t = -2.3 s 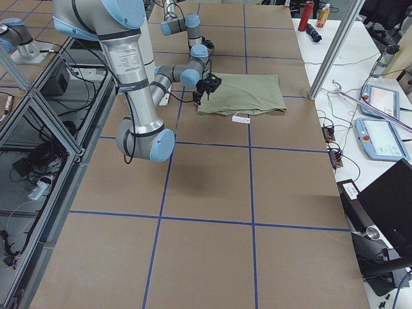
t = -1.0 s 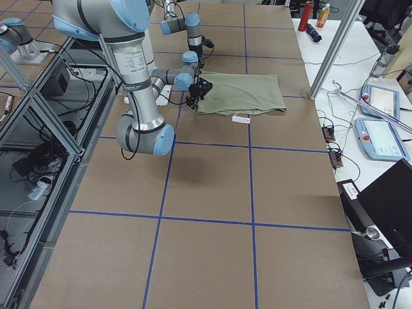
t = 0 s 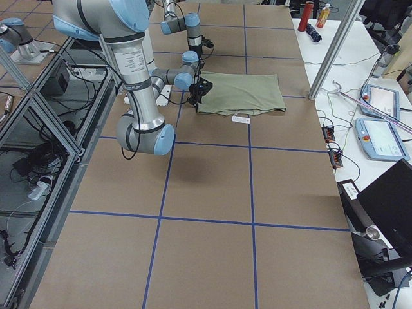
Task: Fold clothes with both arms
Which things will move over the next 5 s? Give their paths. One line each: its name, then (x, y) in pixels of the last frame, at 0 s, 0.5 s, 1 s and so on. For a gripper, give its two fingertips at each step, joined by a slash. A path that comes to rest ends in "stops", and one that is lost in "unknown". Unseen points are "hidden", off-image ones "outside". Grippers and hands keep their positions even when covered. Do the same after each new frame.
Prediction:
olive green shirt: (241, 93) (241, 93) (237, 93) (230, 93) (223, 92) (227, 92) (231, 92) (235, 92) stops
robot's left gripper: (199, 75)/(199, 75) (199, 75)/(199, 75) (196, 73)/(196, 73) (183, 65)/(183, 66) (184, 62)/(184, 62) (205, 62)/(205, 63) (221, 67)/(222, 67) (236, 66)/(236, 66) (246, 65)/(246, 66) (256, 60)/(262, 64) (259, 47)/(264, 53)
robot's right gripper: (200, 104)/(196, 108) (198, 105)/(198, 105) (197, 98)/(197, 99) (186, 90)/(185, 90) (188, 87)/(187, 88) (215, 87)/(215, 88) (235, 88)/(235, 89) (246, 88)/(246, 88) (255, 88)/(254, 88) (265, 87)/(260, 96) (272, 90)/(267, 101)

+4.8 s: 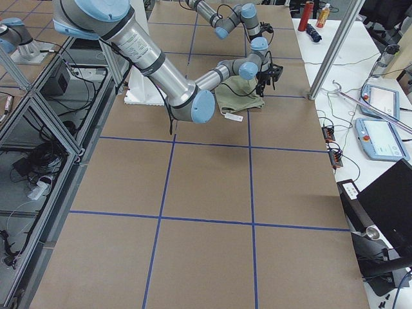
robot's left gripper: (258, 55)/(264, 60) (258, 34)/(261, 40) (258, 5)/(256, 13) outside outside outside outside/(229, 0) stops
robot's right gripper: (268, 86)/(262, 97) (279, 105)/(277, 117) (284, 149)/(288, 165) (269, 179)/(276, 199) (254, 188)/(261, 209) (243, 190)/(247, 212) (238, 190)/(241, 213) (231, 196)/(232, 220) (225, 203)/(224, 227) (229, 202)/(228, 225) (229, 202)/(228, 225)

